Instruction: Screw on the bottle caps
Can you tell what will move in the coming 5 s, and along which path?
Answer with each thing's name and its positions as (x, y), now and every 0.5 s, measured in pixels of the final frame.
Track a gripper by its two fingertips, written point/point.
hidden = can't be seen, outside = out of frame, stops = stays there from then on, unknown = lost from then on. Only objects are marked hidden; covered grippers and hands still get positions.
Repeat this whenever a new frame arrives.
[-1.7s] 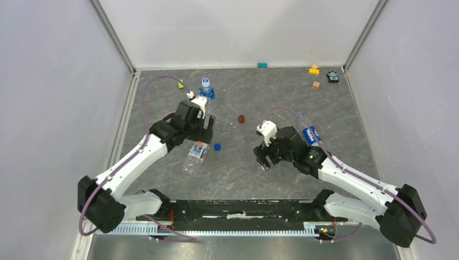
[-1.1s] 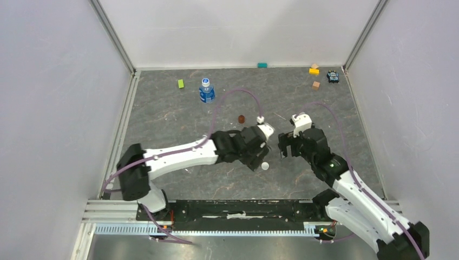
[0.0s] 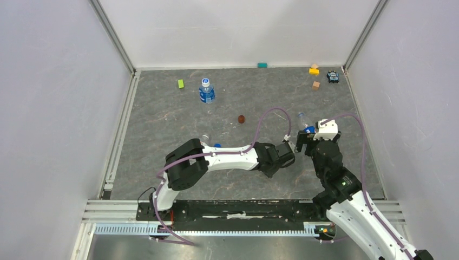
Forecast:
white bottle cap: hidden hidden hidden hidden hidden (241, 129) (248, 127) (251, 129) (254, 133) stops
robot's left gripper: (266, 168)/(270, 171) (266, 164)/(270, 168) (268, 163)/(271, 167) (268, 165)/(268, 165) (250, 140)/(250, 140) (243, 129)/(243, 129) (248, 127)/(248, 127) (252, 129)/(252, 129) (254, 132)/(254, 132) stops
robot's right gripper: (299, 135)/(321, 135) (298, 134)/(320, 134) (298, 134)/(320, 134) (297, 135)/(319, 134) (280, 137)/(300, 127) (261, 151)/(270, 131) (257, 147)/(262, 128) (256, 140)/(261, 124) (254, 138)/(257, 125) (254, 139)/(256, 128) (253, 139)/(255, 128)

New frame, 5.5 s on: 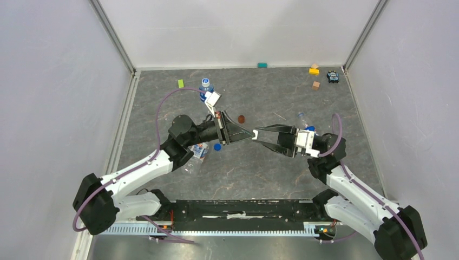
white bottle cap: (255, 134) (254, 134) (254, 134) (254, 134) (254, 136) (257, 142) (258, 142) (258, 142) (259, 139) (256, 139) (251, 147)
clear bottle with orange, white and blue label: (196, 154) (196, 154) (196, 154) (196, 154) (196, 154) (196, 154) (197, 154) (198, 154) (213, 145) (223, 148) (227, 154)
robot's left gripper: (255, 134)/(255, 134) (254, 133)/(254, 133) (254, 133)/(254, 133) (254, 133)/(254, 133) (235, 125)/(245, 131) (193, 133)/(213, 139) (185, 148)/(203, 153) (193, 154)/(205, 156) (206, 141)/(216, 147) (219, 144)/(222, 157) (223, 148)/(225, 162)
robot's right gripper: (254, 139)/(256, 128) (253, 139)/(255, 128) (254, 138)/(255, 128) (253, 137)/(255, 129) (254, 138)/(255, 131) (258, 145)/(259, 138) (259, 145)/(261, 138) (259, 145)/(261, 138) (260, 142)/(261, 135) (257, 142)/(258, 135) (253, 149)/(252, 142)

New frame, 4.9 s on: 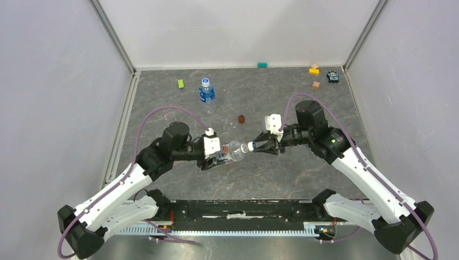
robot's left gripper: (223, 147)/(225, 162) (225, 150)/(226, 164) (224, 149)/(226, 163) (225, 150)/(226, 164) (225, 151)/(227, 165) (225, 152)/(228, 165) (225, 148)/(230, 161) (229, 149)/(232, 161) (229, 148)/(233, 159) (231, 152)/(236, 163) (228, 149)/(234, 159)
robot's right gripper: (253, 149)/(253, 142) (251, 152)/(250, 144) (252, 152)/(251, 145) (252, 154)/(250, 146) (250, 155)/(249, 147) (247, 154)/(247, 147) (247, 151)/(250, 146) (249, 150)/(253, 148) (250, 146)/(254, 146) (248, 132)/(260, 121) (257, 153)/(260, 130)

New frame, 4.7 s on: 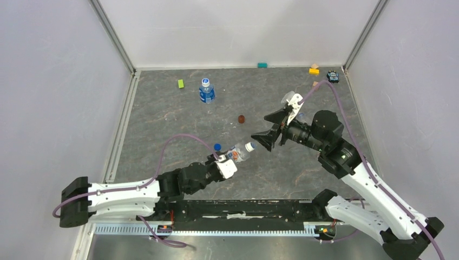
white bottle cap: (250, 147) (252, 144) (259, 152) (259, 155) (257, 154) (253, 150) (251, 150) (252, 151) (252, 149) (254, 150) (260, 158)
clear bottle with orange, white and blue label: (232, 156) (236, 156) (241, 160) (240, 162) (238, 161) (234, 157) (229, 153) (228, 152) (231, 155) (236, 158) (242, 164)
robot's left gripper: (228, 152)/(234, 163) (232, 151)/(236, 163) (238, 156)/(240, 169) (237, 157)/(239, 170) (237, 158)/(238, 171) (233, 152)/(236, 164) (229, 148)/(232, 159) (230, 149)/(232, 157) (224, 148)/(230, 158) (234, 155)/(238, 166) (239, 161)/(241, 173)
robot's right gripper: (252, 134)/(264, 117) (260, 157)/(258, 134) (261, 159)/(257, 142) (261, 159)/(258, 148) (259, 159)/(257, 151) (254, 152)/(255, 147) (249, 151)/(252, 150) (250, 150)/(252, 150) (254, 132)/(262, 121) (261, 157)/(260, 139) (262, 166)/(259, 152)

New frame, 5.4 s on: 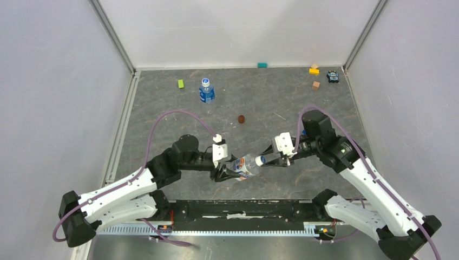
white bottle cap: (260, 160) (255, 155) (251, 153) (253, 152) (251, 143) (253, 145) (264, 154) (261, 152) (257, 149) (255, 147) (255, 141)
clear bottle with orange, white and blue label: (242, 167) (237, 162) (230, 157) (227, 153) (230, 150) (235, 153) (244, 159) (241, 157) (238, 154) (234, 151) (236, 147)
robot's left gripper: (240, 162)/(241, 174) (234, 157)/(237, 169) (230, 153)/(233, 164) (232, 151)/(234, 159) (228, 145)/(234, 155) (233, 149)/(237, 160) (241, 155)/(244, 167) (240, 155)/(243, 167) (234, 147)/(237, 159) (233, 147)/(236, 157) (227, 139)/(234, 149)
robot's right gripper: (261, 164)/(259, 156) (255, 159)/(254, 152) (250, 155)/(252, 152) (251, 153)/(253, 153) (251, 141)/(255, 135) (261, 148)/(263, 131) (265, 159)/(263, 146) (263, 154)/(263, 152) (256, 148)/(257, 144) (255, 151)/(256, 148) (256, 141)/(264, 127)

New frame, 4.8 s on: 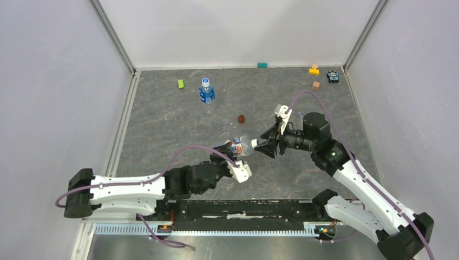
white bottle cap: (255, 144) (256, 136) (258, 132) (259, 130) (256, 100) (261, 85) stops
clear bottle with orange, white and blue label: (234, 148) (239, 145) (242, 144) (244, 144) (247, 113) (257, 99) (260, 96) stops
robot's left gripper: (231, 143)/(236, 153) (233, 140)/(241, 149) (240, 141)/(247, 150) (242, 139)/(250, 148) (220, 134)/(237, 147) (189, 123)/(210, 129) (182, 127)/(202, 134) (182, 127)/(202, 133) (183, 128)/(202, 134) (187, 132)/(206, 139) (187, 135)/(206, 142)
robot's right gripper: (255, 147)/(260, 136) (253, 139)/(261, 128) (252, 134)/(259, 124) (254, 131)/(257, 127) (250, 104)/(254, 99) (259, 82)/(263, 79) (260, 85)/(264, 82) (256, 87)/(268, 80) (279, 82)/(297, 72) (296, 127)/(314, 121) (302, 138)/(319, 132)

